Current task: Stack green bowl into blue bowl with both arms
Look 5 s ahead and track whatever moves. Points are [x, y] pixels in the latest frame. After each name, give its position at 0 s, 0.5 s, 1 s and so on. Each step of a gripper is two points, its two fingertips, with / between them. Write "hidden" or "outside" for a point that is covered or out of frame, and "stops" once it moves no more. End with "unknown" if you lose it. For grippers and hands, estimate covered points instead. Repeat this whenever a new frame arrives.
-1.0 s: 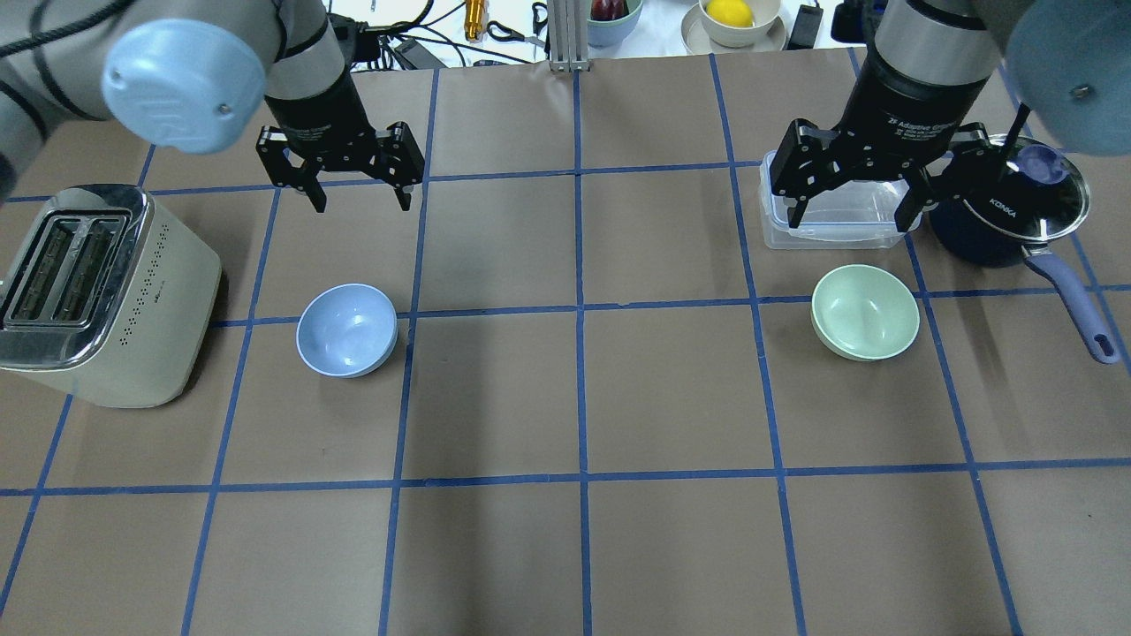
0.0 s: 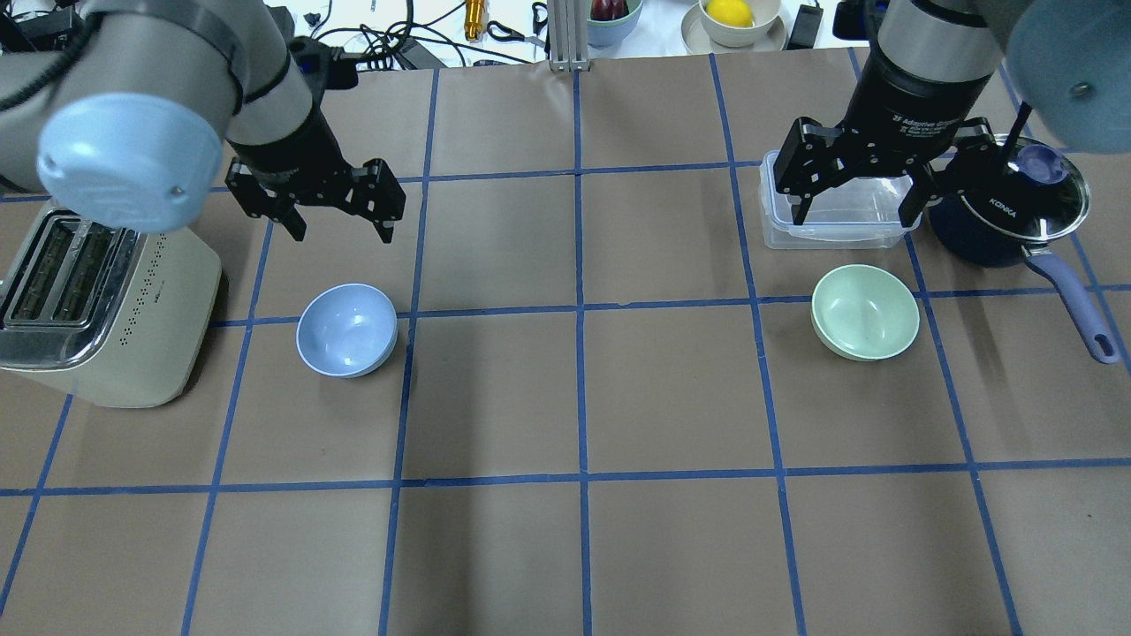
blue bowl: [346, 330] [346, 330] [347, 330] [350, 319] [427, 263] [523, 280] [568, 299] stops
green bowl: [864, 313] [864, 313] [864, 313] [864, 313] [864, 313] [864, 313] [870, 306] [846, 287] [732, 266] [620, 247] [586, 277]
robot's left gripper: [306, 238]/[386, 239] [344, 312]/[412, 314] [356, 327]/[418, 330] [384, 320]/[403, 321] [473, 258]/[476, 258] [585, 277]/[589, 276] [616, 290]/[636, 288] [512, 219]/[579, 215] [359, 195]/[436, 195] [275, 200]/[360, 200] [262, 191]/[350, 191]
robot's right gripper: [799, 219]/[897, 222] [847, 206]/[939, 207] [912, 235]/[991, 239] [889, 290]/[956, 295] [883, 315]/[945, 319] [886, 323]/[928, 325] [904, 325]/[909, 325] [918, 287]/[922, 288] [805, 243]/[809, 243] [666, 261]/[669, 262] [631, 290]/[634, 290]

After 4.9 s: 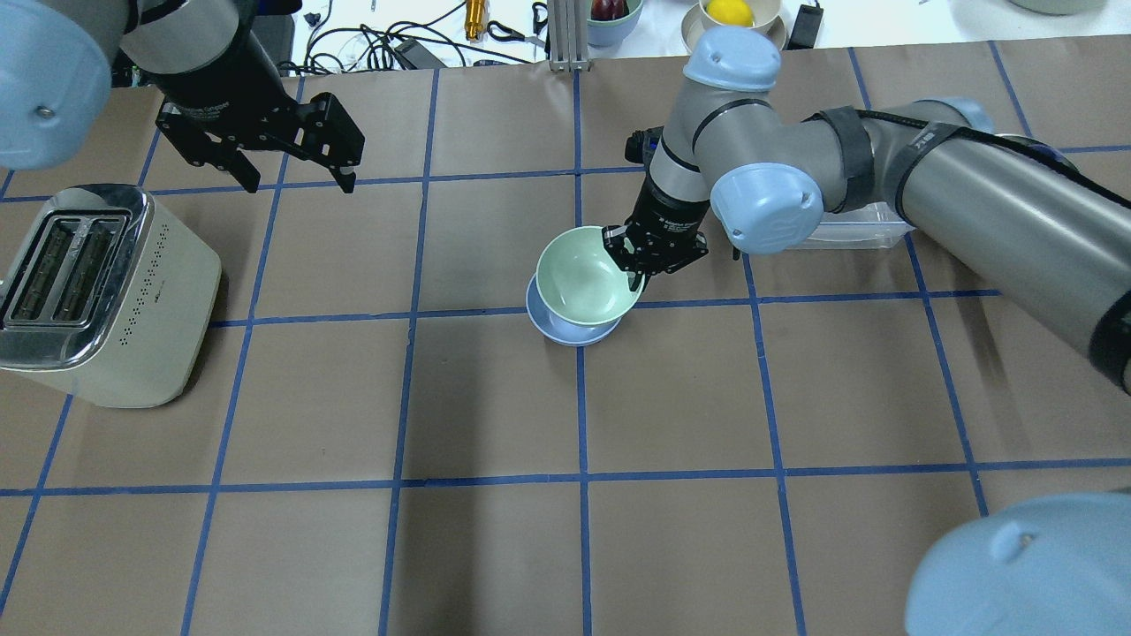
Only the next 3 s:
robot's right gripper: [634, 286]/[637, 286] [619, 296]/[624, 297] [613, 262]/[665, 265] [715, 223]/[792, 229] [788, 232]/[882, 236] [795, 229]/[892, 234] [793, 227]/[890, 232]

